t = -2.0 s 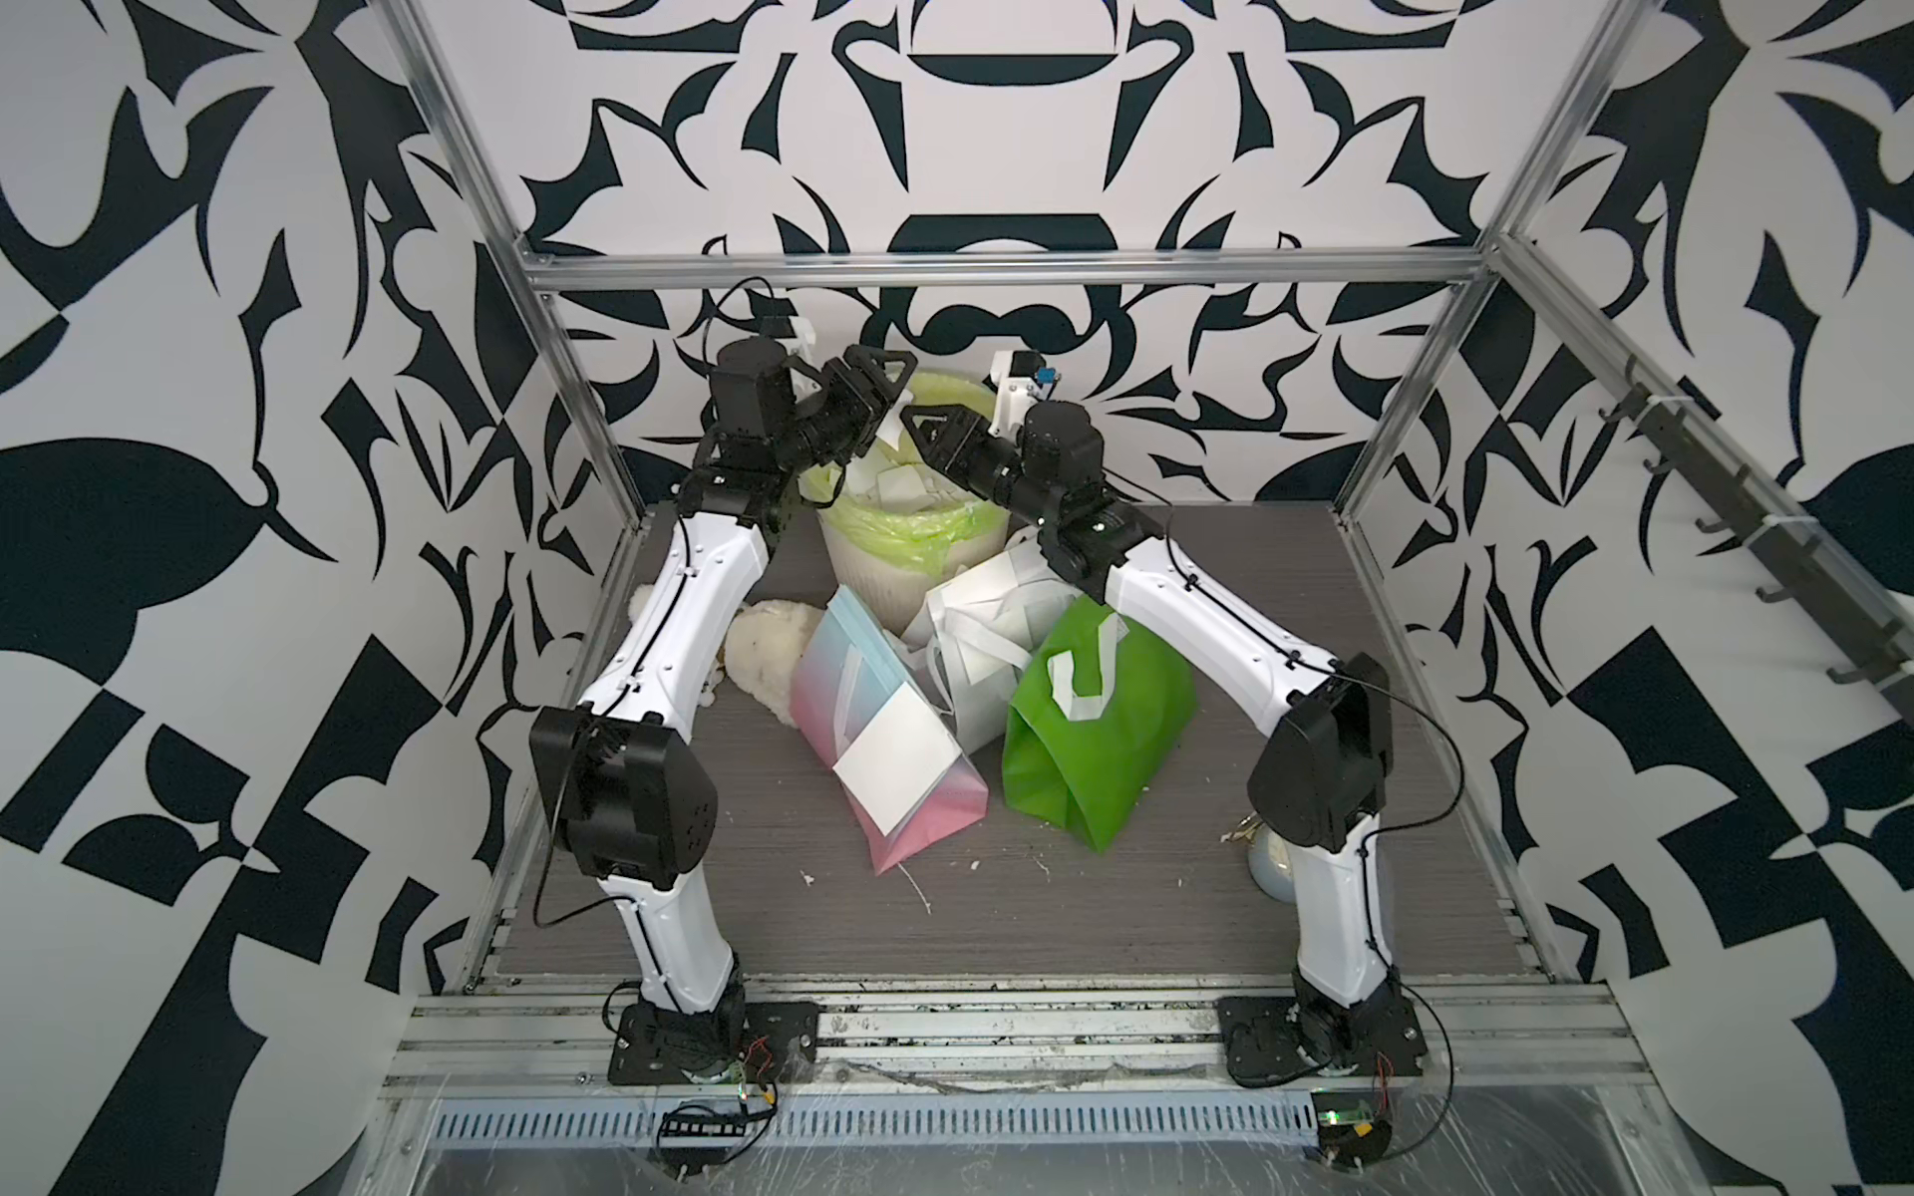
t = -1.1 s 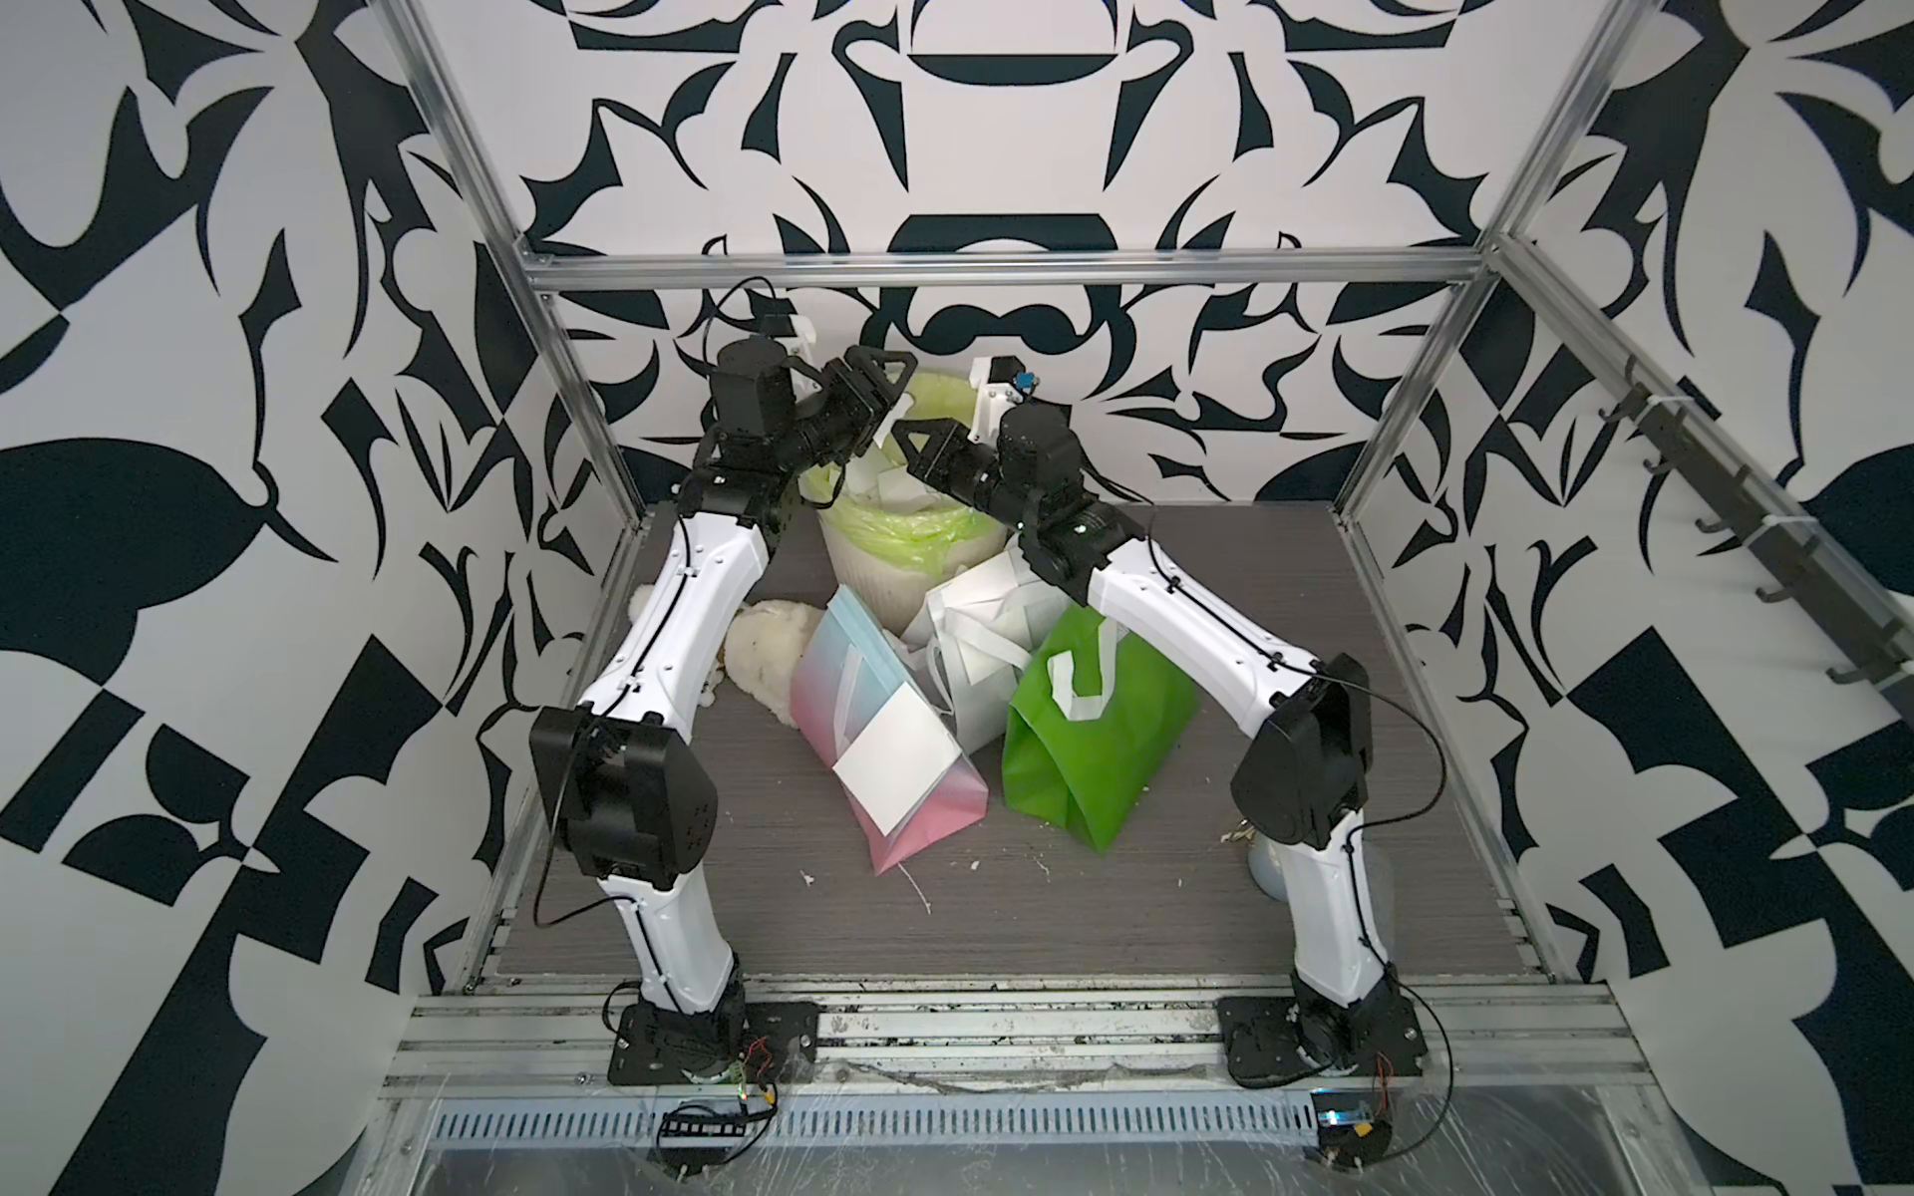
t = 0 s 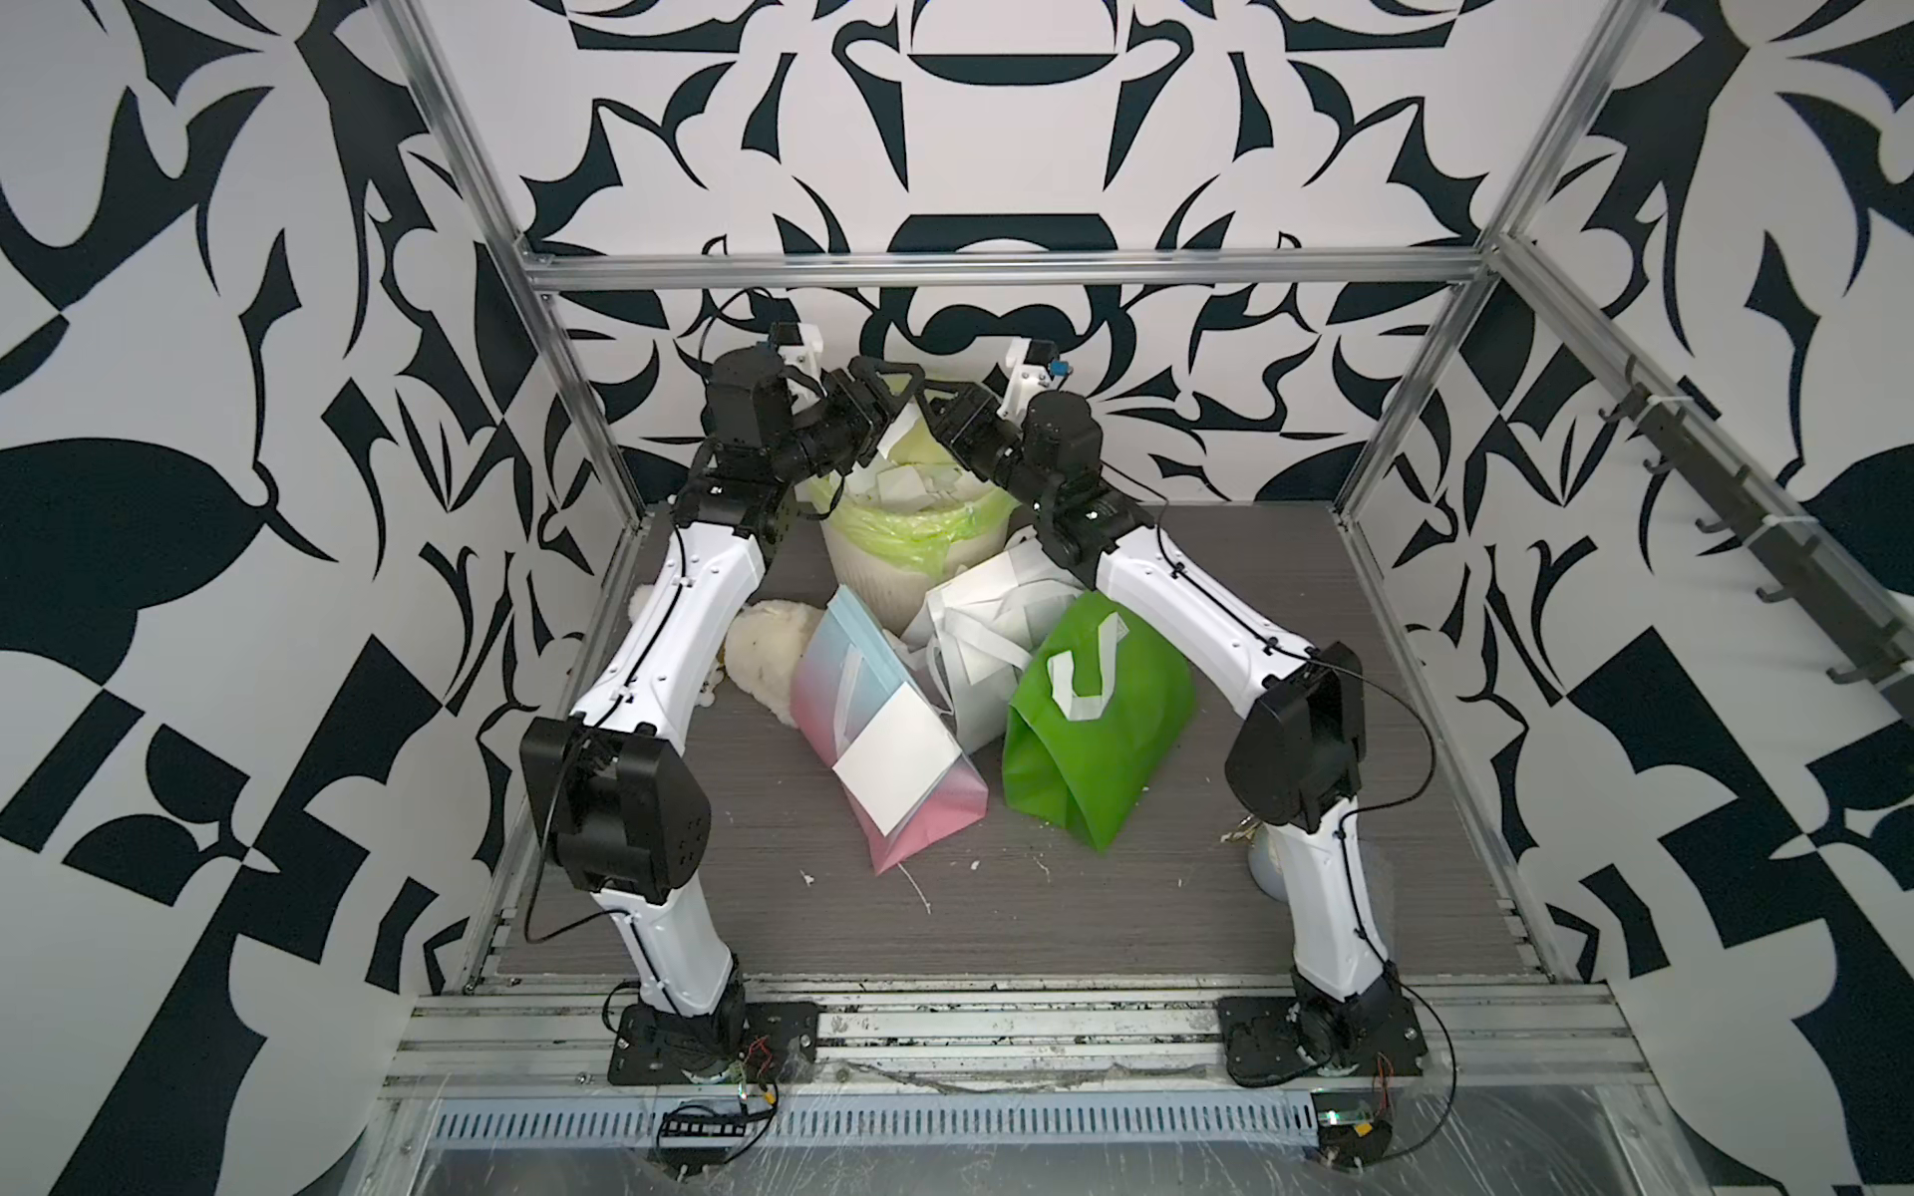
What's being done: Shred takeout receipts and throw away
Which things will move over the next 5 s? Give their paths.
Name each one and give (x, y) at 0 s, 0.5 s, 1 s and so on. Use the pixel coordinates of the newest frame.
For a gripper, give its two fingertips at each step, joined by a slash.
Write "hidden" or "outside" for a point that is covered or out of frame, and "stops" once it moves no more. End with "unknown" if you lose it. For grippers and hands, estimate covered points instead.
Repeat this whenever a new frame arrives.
small white paper scrap: (900, 428) (916, 439) (900, 485) stops
left gripper: (921, 368)/(915, 377) (918, 365)/(912, 379) (886, 390)/(884, 413) (844, 507)/(849, 536) (849, 697)/(851, 716) (872, 753)/(872, 767) (882, 742)/(882, 754) (878, 729)/(878, 738) (876, 707)/(876, 716) (892, 699)/(892, 708) (898, 697)/(898, 706)
right gripper: (918, 386)/(918, 401) (932, 411)/(919, 435) (936, 403)/(937, 431) (947, 462)/(959, 494) (955, 649)/(974, 676) (979, 708)/(999, 736) (989, 709)/(1007, 738) (982, 729)/(999, 752) (966, 767)/(981, 785) (950, 776)/(962, 794) (942, 768)/(953, 783)

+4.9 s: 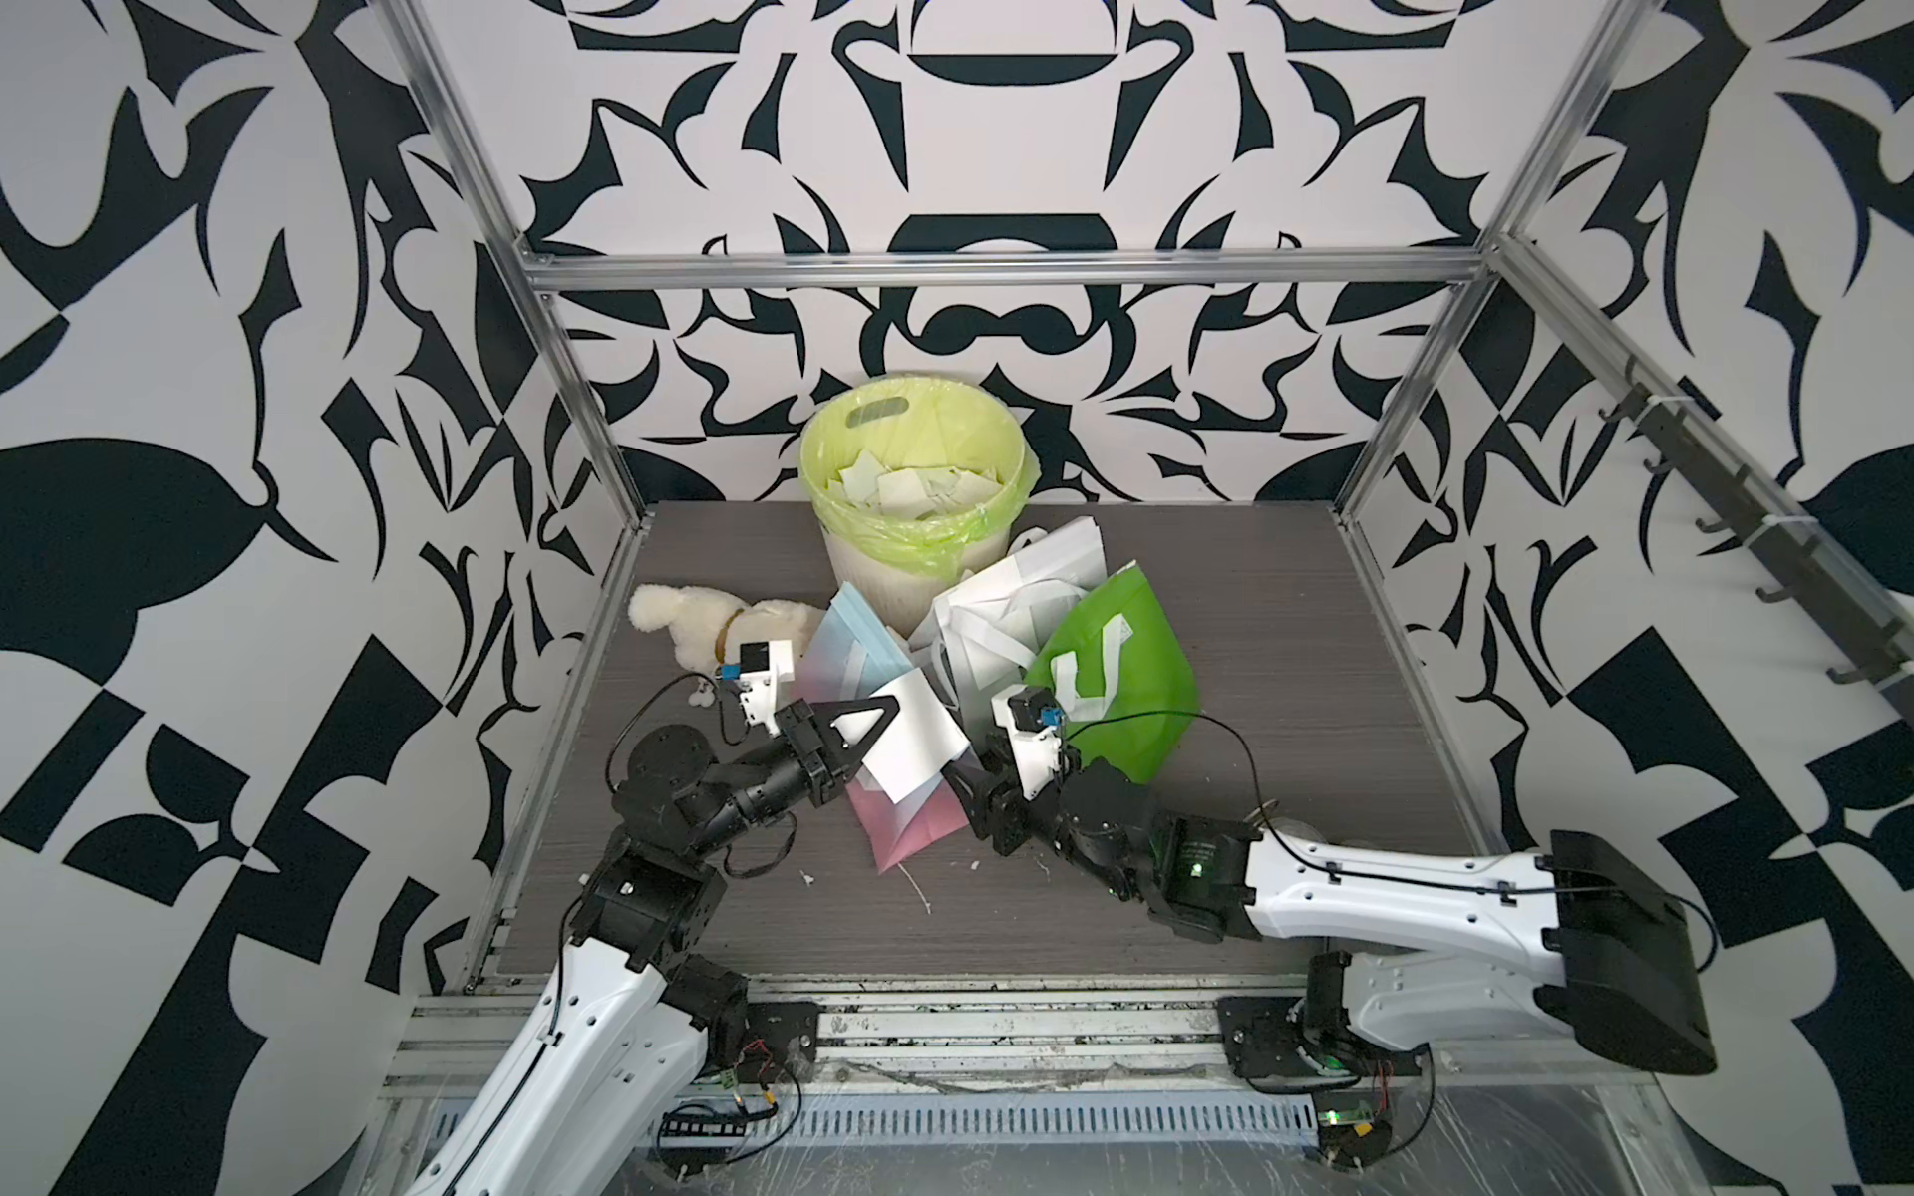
white paper receipt: (903, 736) (903, 733) (910, 706) (920, 667) (909, 652) (967, 705) (996, 731) (1007, 739) (1014, 739) stops
left gripper: (897, 697)/(897, 706) (900, 697)/(900, 706) (914, 665)/(914, 674) (911, 632)/(911, 641) (894, 625)/(894, 634) (958, 691)/(958, 698) (992, 724)/(992, 731) (1005, 734)/(1005, 743) (1015, 737)/(1015, 746) stops
right gripper: (942, 768)/(954, 783) (939, 768)/(948, 780) (948, 746)/(955, 758) (949, 746)/(955, 758) (957, 756)/(966, 774) (1028, 709)/(1000, 764) (1049, 703)/(1016, 755) (1037, 724)/(1019, 747) (1032, 732)/(1021, 743) stops

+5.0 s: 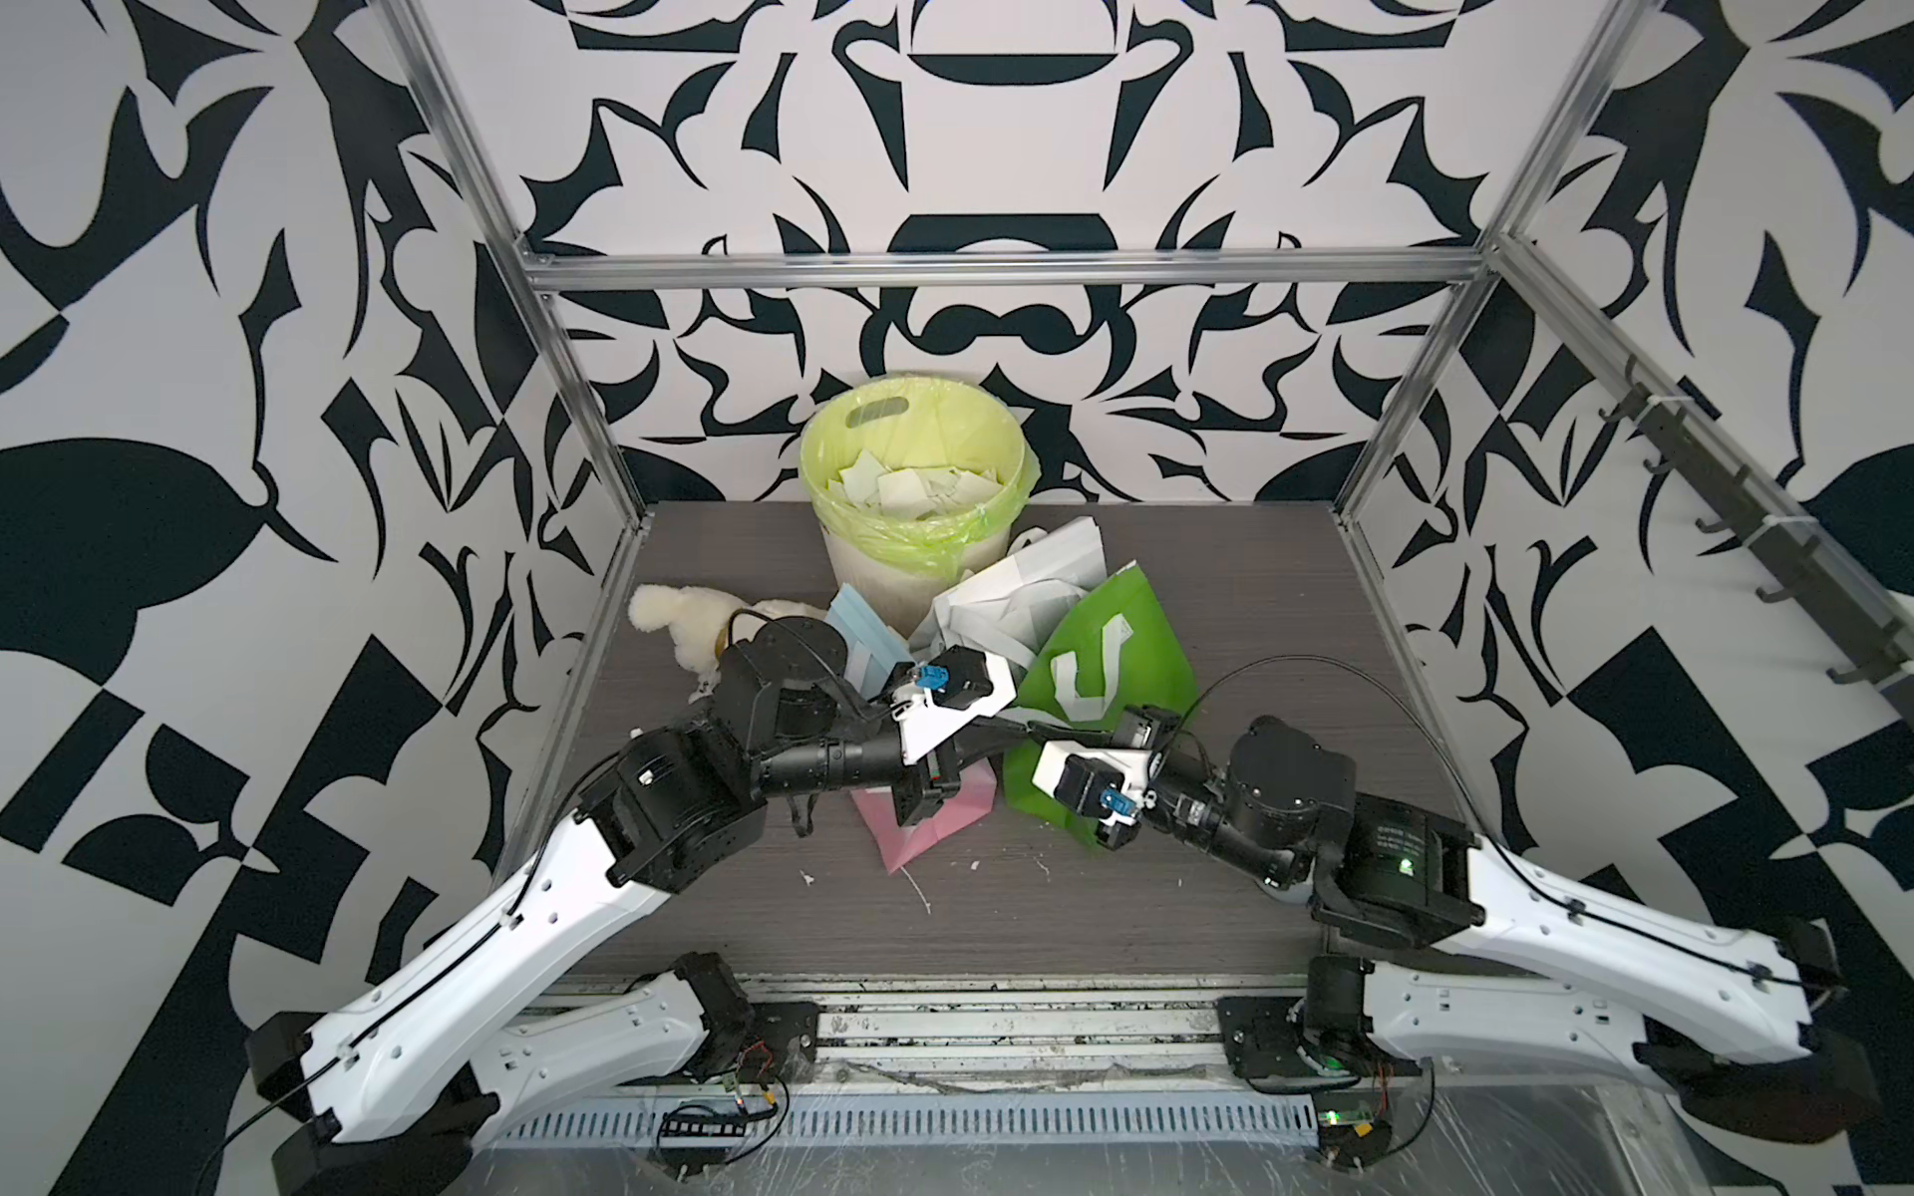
white paper receipt: (1023, 727) (1035, 718) (1020, 749) (1017, 718) (1020, 574) (998, 524) (984, 528) (978, 531) stops
left gripper: (1026, 727)/(1026, 736) (1035, 694)/(1035, 703) (945, 578)/(947, 587) (889, 501)/(893, 510) (927, 505)/(933, 514) stops
right gripper: (1032, 724)/(1026, 733) (1038, 706)/(1032, 715) (1041, 739)/(1039, 748) (1057, 716)/(1055, 725) (1083, 574)/(1077, 583) (1057, 511)/(1051, 520) (1041, 520)/(1035, 529) (1033, 523)/(1026, 532) (1029, 528)/(1023, 537) stops

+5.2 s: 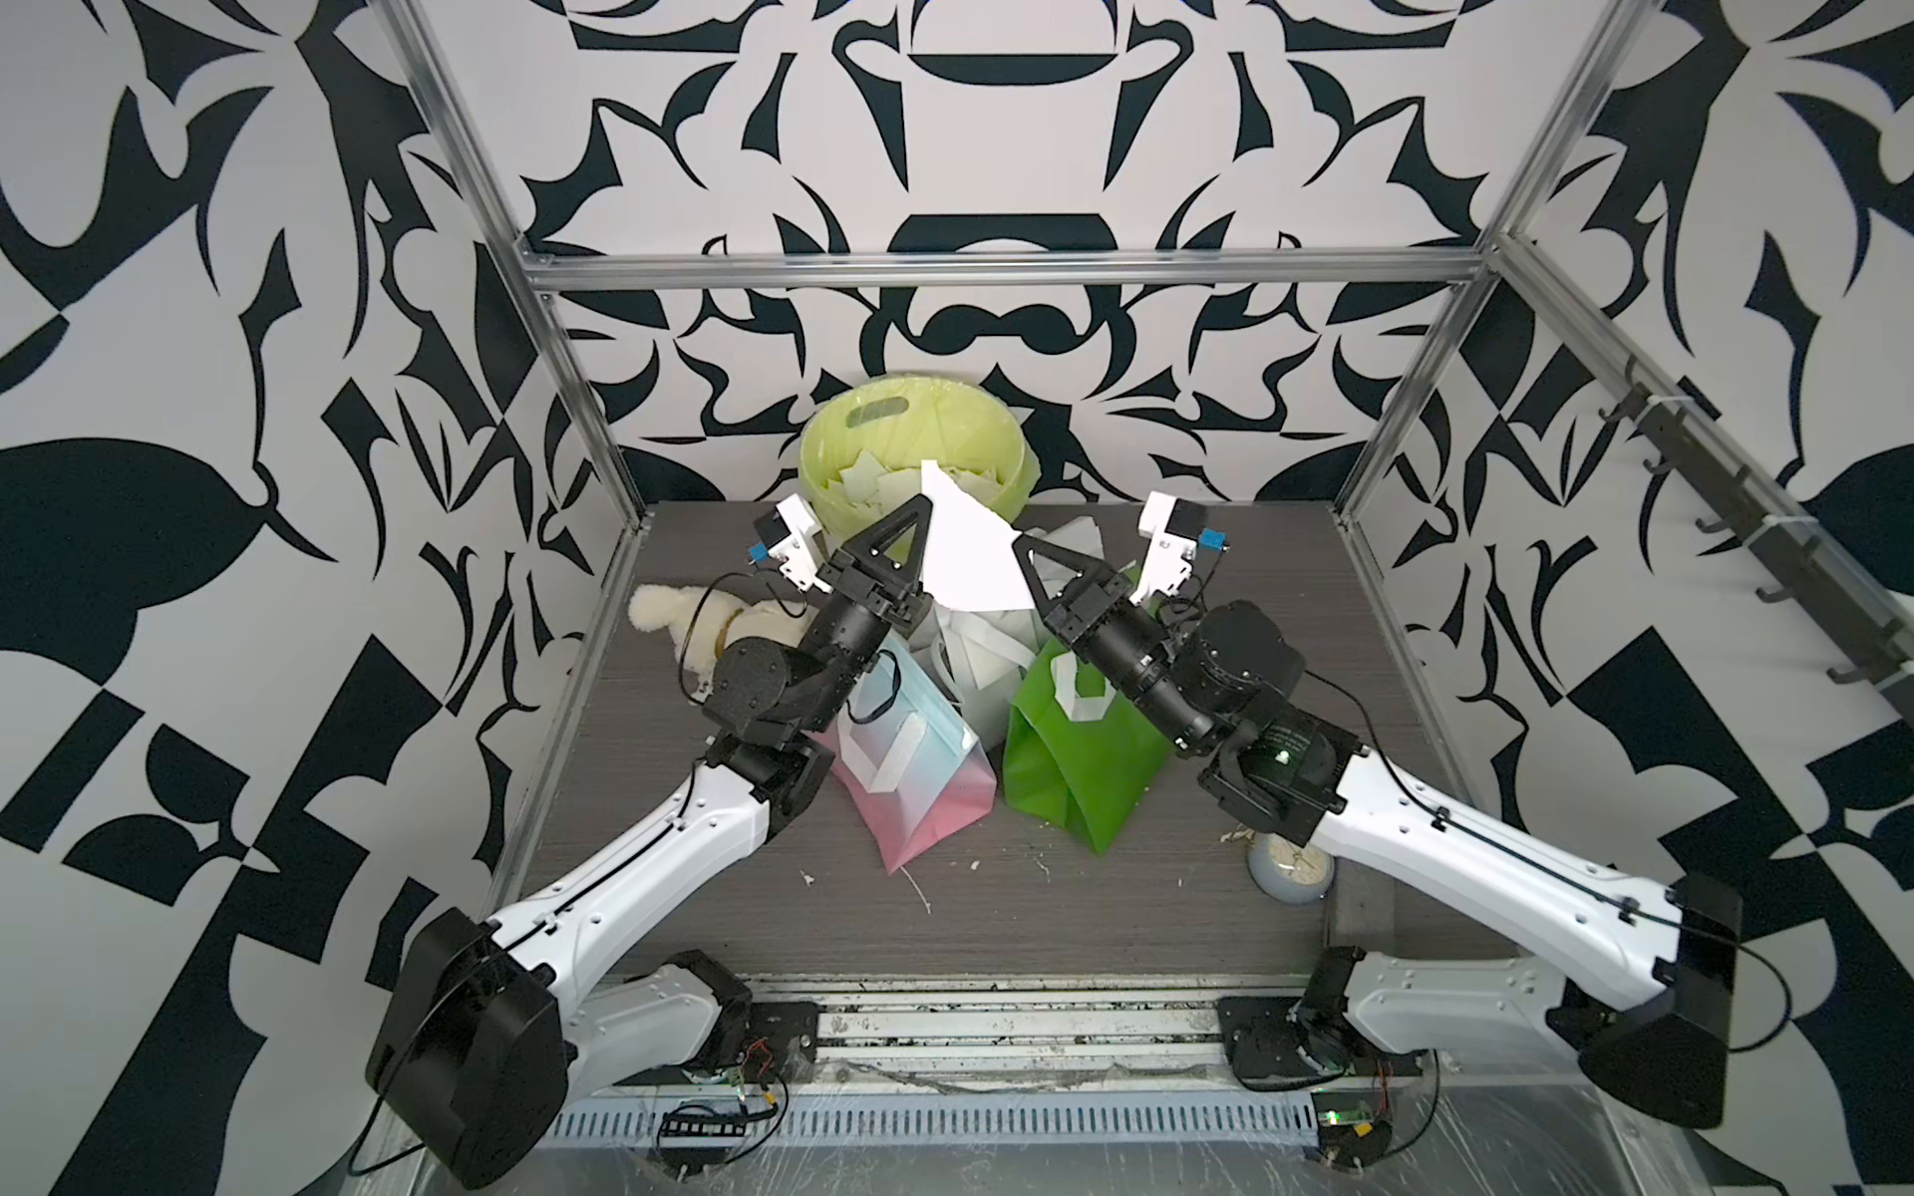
white paper receipt: (969, 544) (960, 556) (965, 602) (976, 633) (974, 649) (957, 692) (940, 736) (980, 603) (975, 461) (943, 459) (938, 482)
left gripper: (924, 496)/(930, 502) (924, 502)/(930, 511) (959, 539)/(964, 548) (985, 572)/(988, 580) (985, 574)/(988, 583) (960, 546)/(964, 555) (934, 517)/(940, 526) (899, 443)/(905, 451) (879, 386)/(885, 395) stops
right gripper: (1020, 535)/(1014, 544) (1005, 547)/(999, 556) (1038, 587)/(1010, 615) (1015, 604)/(999, 625) (998, 626)/(992, 635) (978, 675)/(974, 686) (959, 725)/(955, 736) (996, 585)/(995, 595) (988, 435)/(988, 446) (944, 420)/(951, 442) (948, 419)/(960, 456)

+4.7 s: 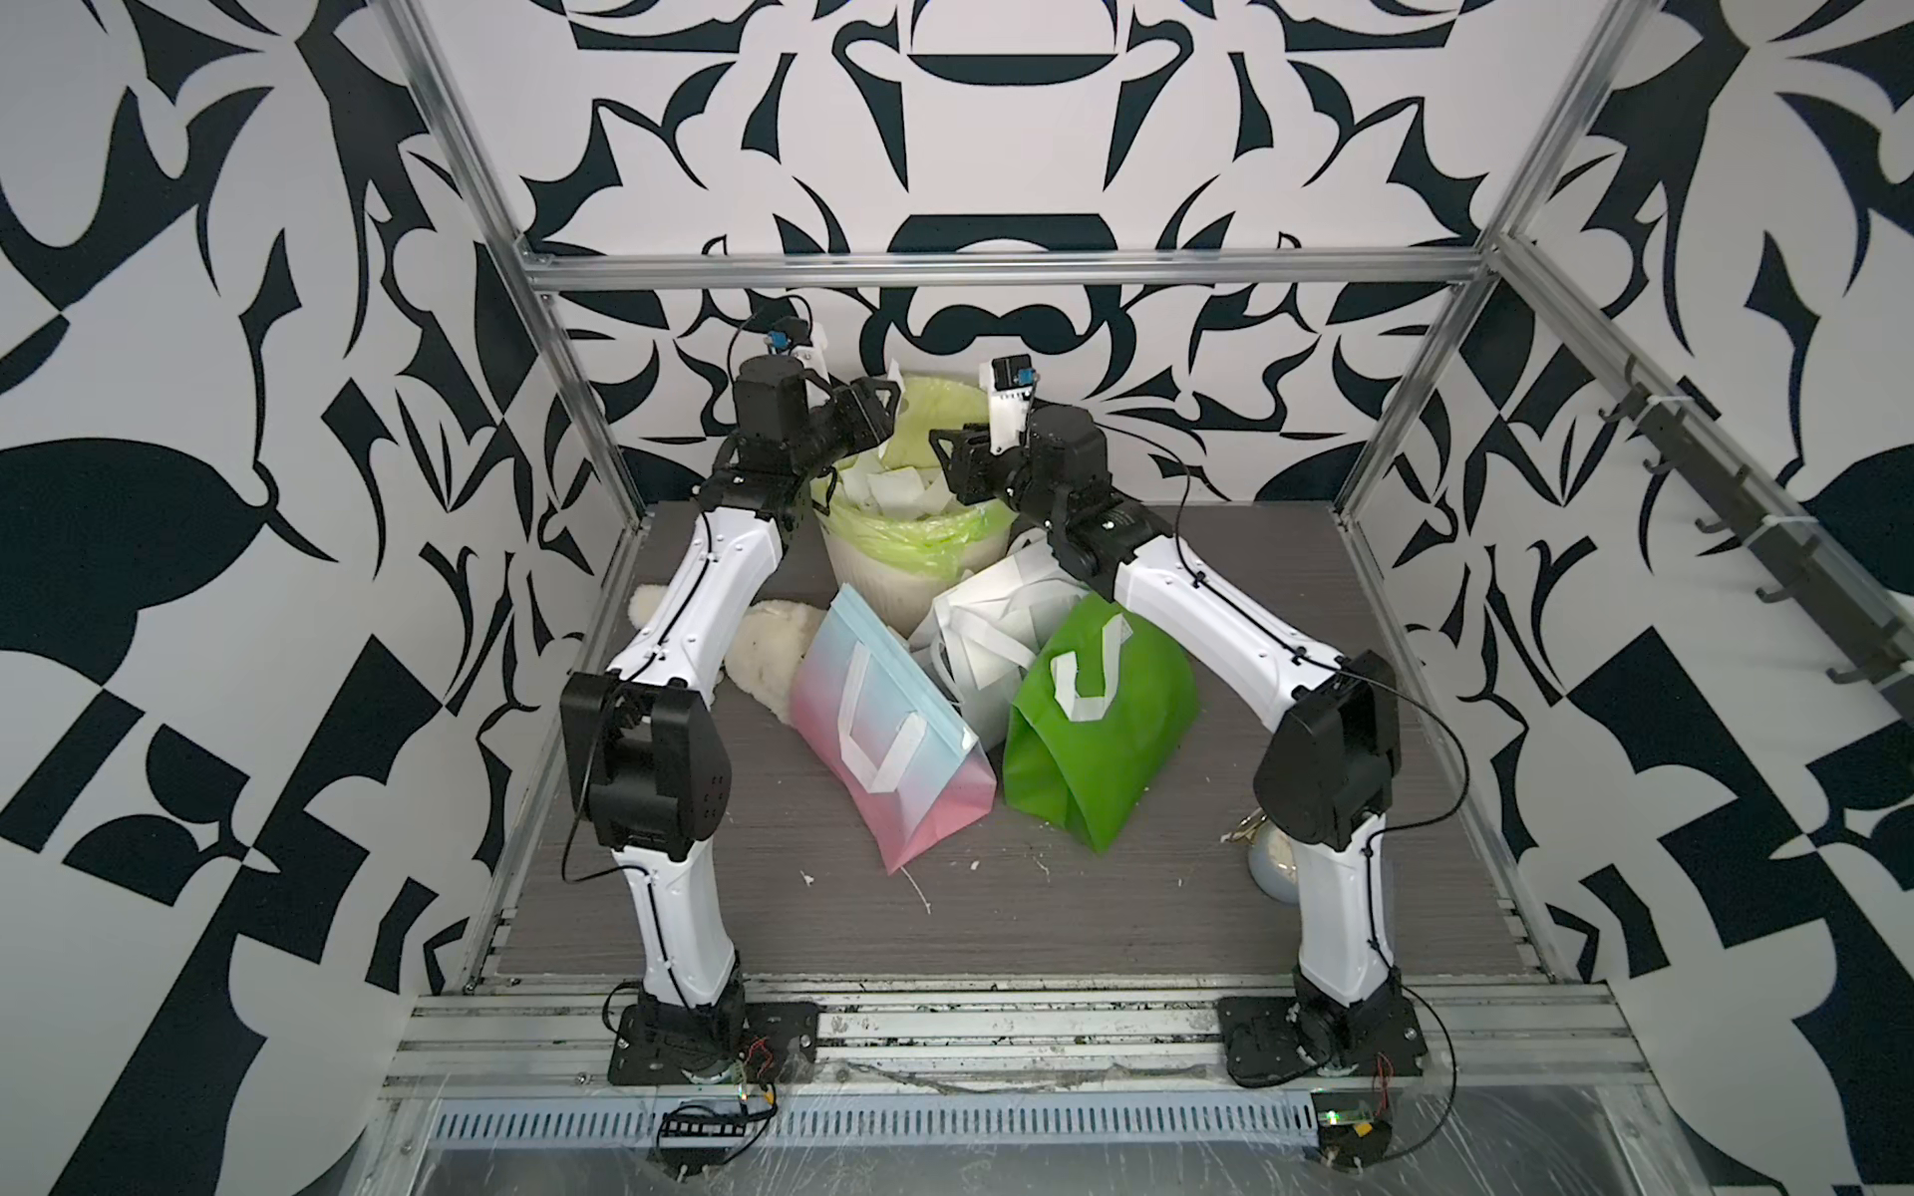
left gripper: (888, 377)/(897, 398) (882, 383)/(888, 401) (942, 404)/(936, 428) (942, 419)/(933, 443) (960, 427)/(949, 451) (968, 433)/(954, 457) (969, 436)/(954, 460) (967, 439)/(952, 463) (945, 416)/(954, 448) (930, 413)/(964, 453) (936, 431)/(972, 475)
right gripper: (930, 431)/(942, 460) (963, 410)/(975, 451) (975, 419)/(990, 463) (978, 432)/(993, 474) (975, 387)/(990, 421) (954, 390)/(967, 418) (943, 392)/(957, 419) (939, 398)/(954, 423) (944, 413)/(957, 440) (943, 403)/(962, 435) (930, 407)/(951, 440)

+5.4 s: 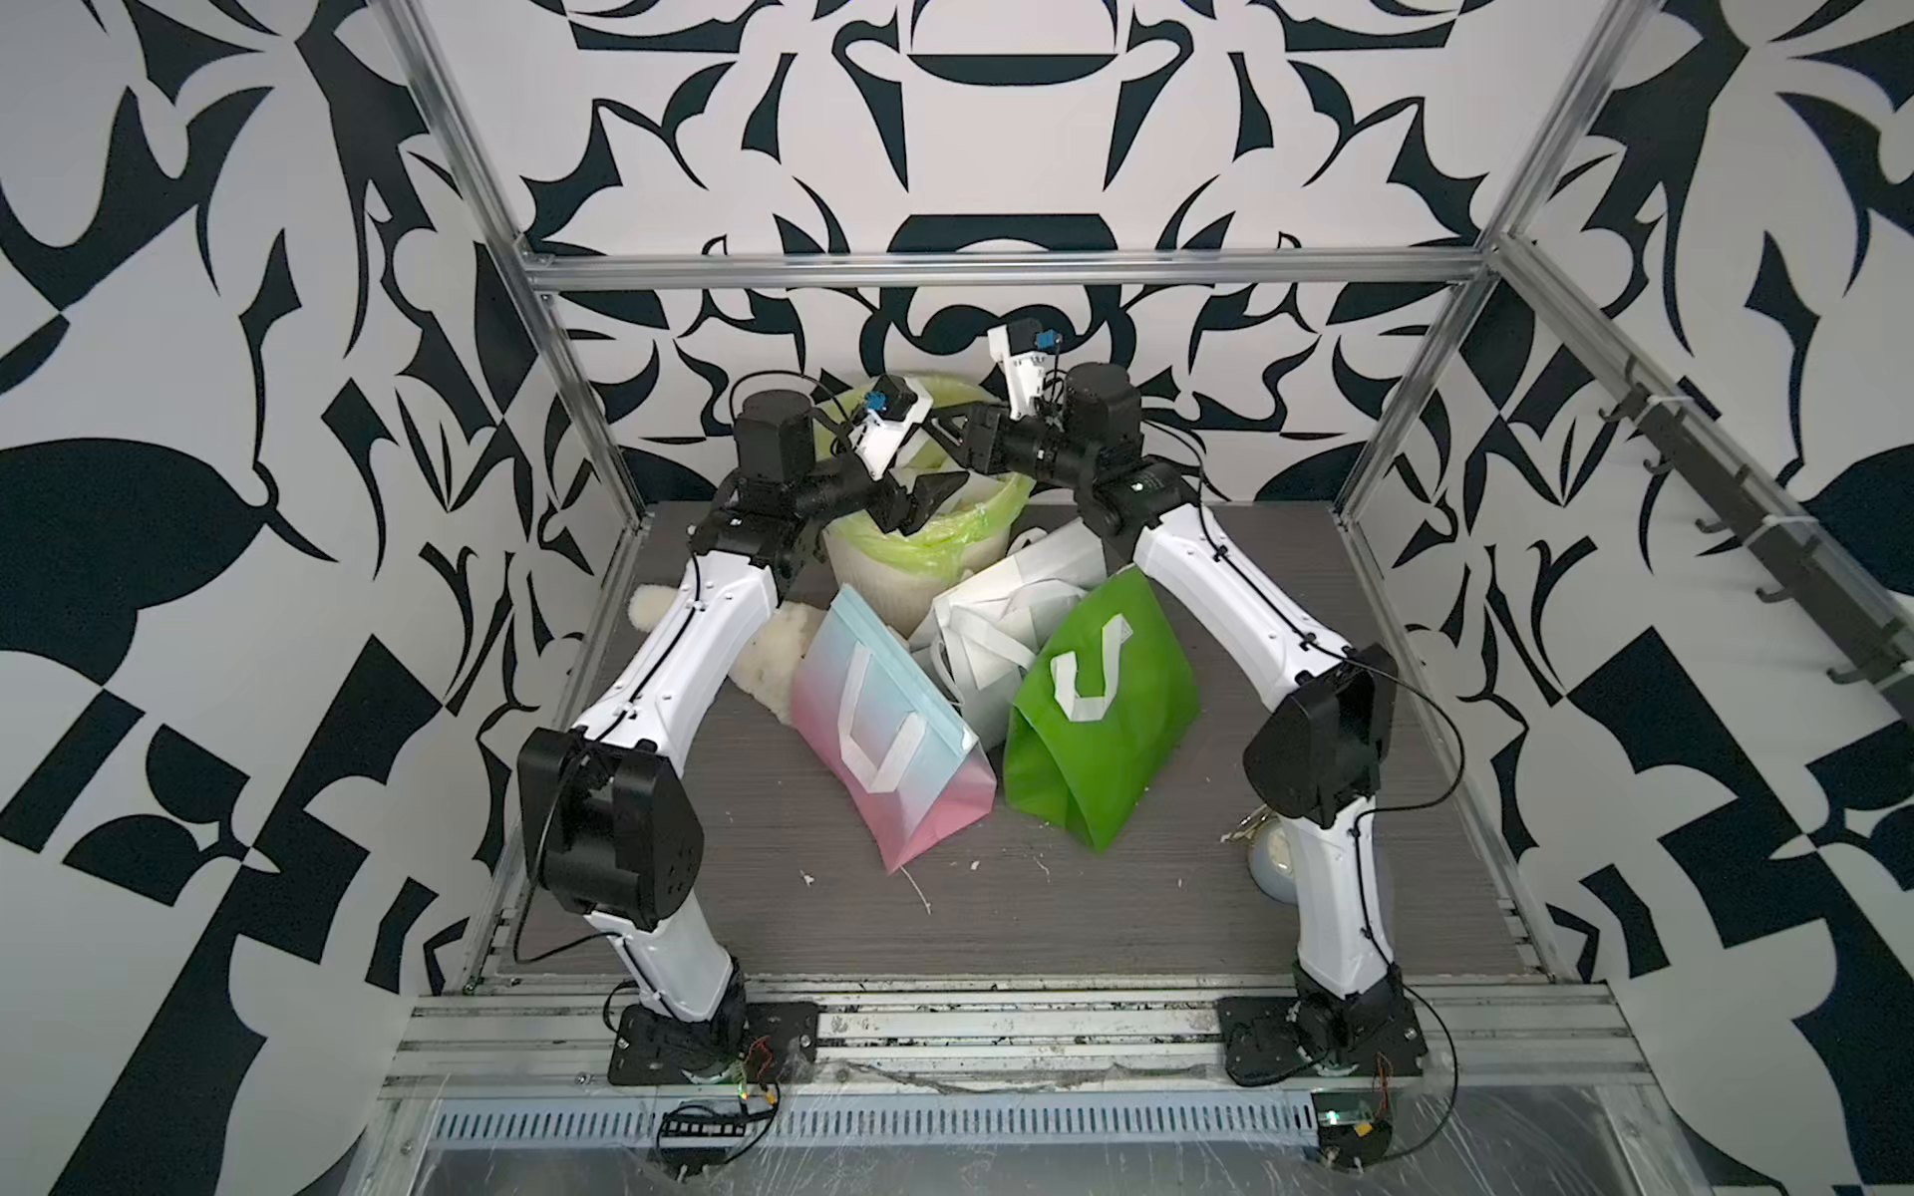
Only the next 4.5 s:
green tote bag: (1097, 712) (1097, 712) (1097, 712) (1097, 712) (1097, 712) (1097, 712) (1097, 712) (1128, 723) (1158, 726) (1188, 721)
left gripper: (933, 431)/(972, 475) (936, 431)/(975, 478) (918, 431)/(963, 475) (904, 447)/(932, 450) (897, 493)/(909, 508) (960, 595)/(975, 613) (942, 595)/(951, 613) stops
right gripper: (924, 413)/(945, 443) (930, 407)/(948, 440) (930, 404)/(948, 437) (930, 415)/(948, 445) (975, 448)/(996, 481) (993, 595)/(1014, 625) (999, 643)/(1017, 667) (1058, 660)/(1067, 686) (1087, 678)/(1099, 699) (1133, 659)/(1142, 683)

